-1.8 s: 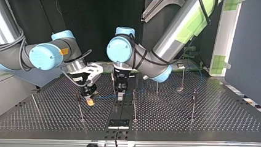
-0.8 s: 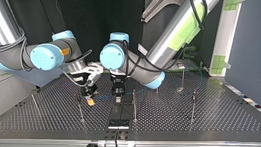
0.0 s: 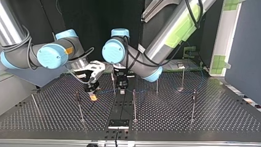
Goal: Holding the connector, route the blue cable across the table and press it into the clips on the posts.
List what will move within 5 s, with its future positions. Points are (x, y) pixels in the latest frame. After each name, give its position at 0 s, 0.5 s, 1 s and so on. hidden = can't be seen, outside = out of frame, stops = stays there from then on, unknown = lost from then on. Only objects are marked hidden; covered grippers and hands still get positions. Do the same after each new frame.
blue cable with connector: (166, 80) (165, 77) (164, 75) (163, 73) (163, 73) (163, 73) (162, 74) (161, 75) (160, 75) stops
robot's left gripper: (123, 93) (124, 87) (126, 81) (126, 69) (124, 69) (123, 72) (122, 77) (123, 82) (125, 84) (124, 80) (123, 77)
robot's right gripper: (97, 94) (101, 84) (103, 78) (103, 70) (101, 67) (97, 70) (95, 73) (94, 74) (90, 79) (90, 79) (88, 79)

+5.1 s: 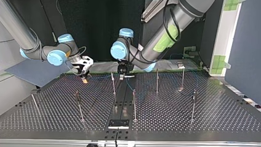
blue cable with connector: (158, 75) (157, 75) (156, 76) (156, 76) (156, 76) (156, 76) (156, 76) (156, 76) (156, 76) (154, 78) (149, 82)
robot's left gripper: (122, 77) (111, 70) (99, 67) (101, 69) (103, 77) (103, 78) (102, 76) (100, 79) (101, 79) (98, 82) (96, 86)
robot's right gripper: (88, 79) (86, 79) (83, 80) (82, 80) (83, 80) (83, 80) (84, 80) (84, 80) (84, 81) (80, 85) (72, 90)

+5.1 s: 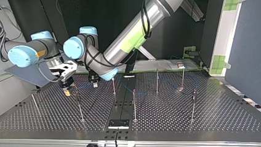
blue cable with connector: (148, 82) (145, 83) (144, 84) (143, 84) stops
robot's left gripper: (96, 86) (93, 89) (92, 97) (91, 90) (88, 86) (90, 95) (93, 103) (92, 100) (92, 97) (86, 90) (91, 95)
robot's right gripper: (71, 90) (66, 93) (64, 96) (63, 95) (60, 96) (62, 96) (60, 98) stops

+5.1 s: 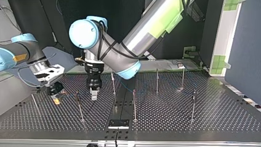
robot's left gripper: (93, 96) (98, 96) (104, 95) (109, 89) (109, 77) (104, 59) (118, 57) (127, 48) (136, 40) (138, 37) (138, 37)
robot's right gripper: (61, 98) (64, 98) (65, 98) (65, 98) (67, 97) (67, 97) (68, 96) (67, 96) (65, 96) stops

